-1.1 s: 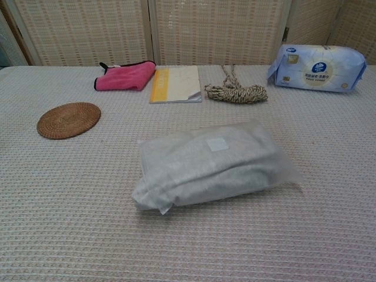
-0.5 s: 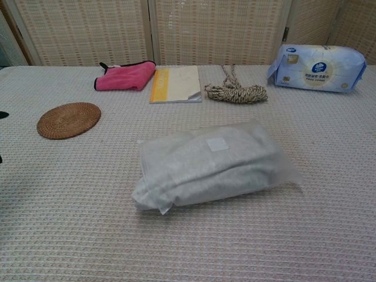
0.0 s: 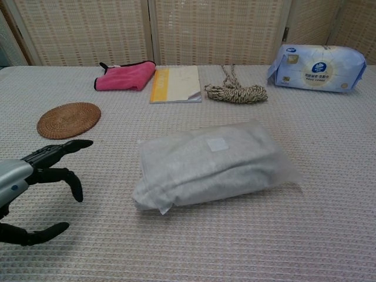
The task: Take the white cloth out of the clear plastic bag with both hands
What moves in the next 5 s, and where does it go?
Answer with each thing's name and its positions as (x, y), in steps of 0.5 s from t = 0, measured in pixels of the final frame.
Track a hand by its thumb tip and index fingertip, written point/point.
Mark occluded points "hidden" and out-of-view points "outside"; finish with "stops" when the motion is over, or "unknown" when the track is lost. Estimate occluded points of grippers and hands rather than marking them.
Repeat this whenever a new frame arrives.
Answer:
left robot hand: (68, 224)/(80, 200) (113, 214)/(126, 194) (137, 213)/(146, 190) (141, 210)/(146, 196) (147, 207)/(147, 201) (146, 205)/(144, 201) (138, 206)/(137, 202) (142, 206)/(141, 202) (143, 201)/(141, 197) (142, 197)/(140, 193) (139, 192)/(138, 189)
right robot hand: outside outside outside outside outside outside outside (366, 178)/(350, 152) (322, 193)/(312, 169) (301, 189)/(294, 170) (289, 183)/(287, 168)

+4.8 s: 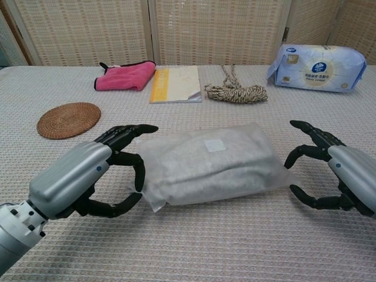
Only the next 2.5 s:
white cloth: (206, 167) (206, 166) (206, 164) (195, 165) (150, 172) (134, 176)
clear plastic bag: (210, 166) (210, 164) (209, 163) (238, 154) (287, 142) (304, 155)
left robot hand: (140, 194)/(139, 190) (138, 190)/(136, 187) (134, 185)/(132, 182) (105, 168)/(104, 164) (50, 142)/(52, 125) (41, 157)/(56, 90)
right robot hand: (291, 186)/(287, 167) (286, 177)/(288, 170) (286, 175)/(288, 170) (320, 150)/(322, 145) (364, 121)/(368, 116) outside

